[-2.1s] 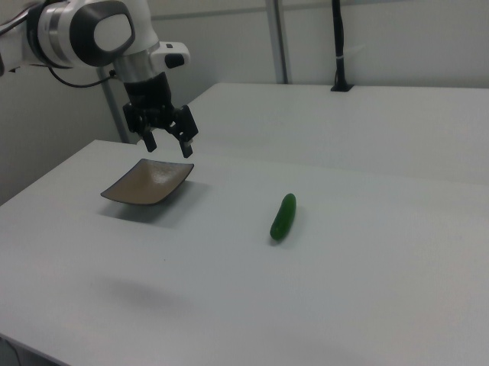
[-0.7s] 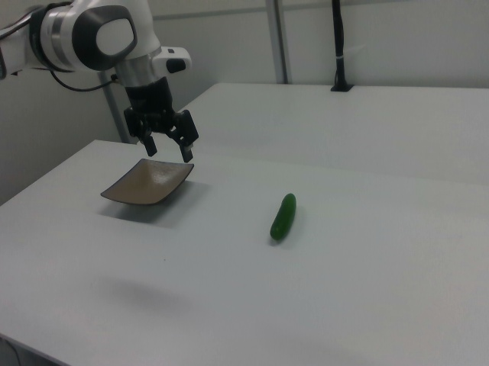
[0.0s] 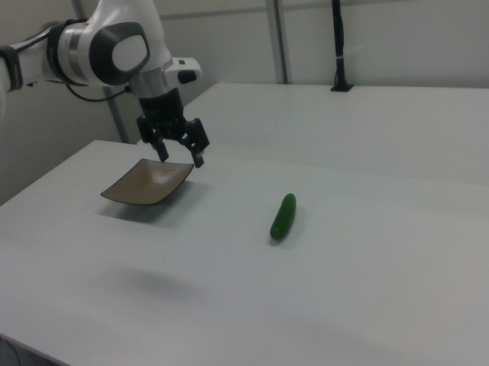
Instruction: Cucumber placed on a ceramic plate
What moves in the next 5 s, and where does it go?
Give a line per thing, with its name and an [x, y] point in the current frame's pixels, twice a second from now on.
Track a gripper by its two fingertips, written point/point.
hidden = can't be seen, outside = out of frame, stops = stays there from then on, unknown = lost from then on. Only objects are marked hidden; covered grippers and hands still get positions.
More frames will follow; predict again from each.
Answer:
green cucumber: [284, 217] [284, 217] [284, 217] [284, 217] [284, 217] [284, 217] [284, 217] [283, 210] [281, 198] [263, 183] [228, 170]
gripper: [199, 166]/[167, 160] [241, 153]/[208, 150] [273, 155]/[240, 151] [287, 176]/[256, 172] [295, 199]/[265, 195] [300, 214]/[269, 211] [301, 221]/[271, 218] [296, 225]/[279, 223] [295, 215]/[281, 214] [277, 190]/[263, 189] [233, 179]/[218, 178]

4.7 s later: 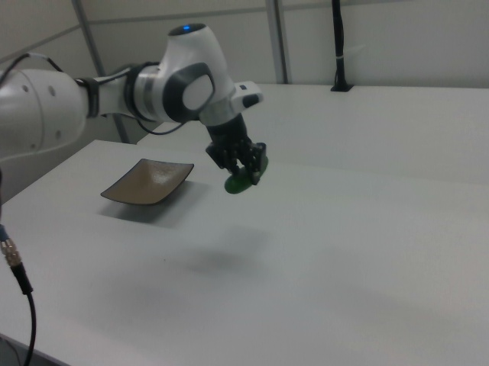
green cucumber: [248, 175] [212, 166] [176, 158] [146, 153] [147, 164] [148, 175] [149, 183] stops
gripper: [257, 183]/[242, 182] [217, 178]/[202, 177] [177, 169]/[163, 167] [151, 160]/[139, 157] [149, 168]/[138, 164] [152, 187]/[141, 183] [156, 188]/[139, 183] [159, 159]/[133, 151] [161, 133]/[135, 125] [148, 140]/[124, 133] [154, 161]/[125, 154]

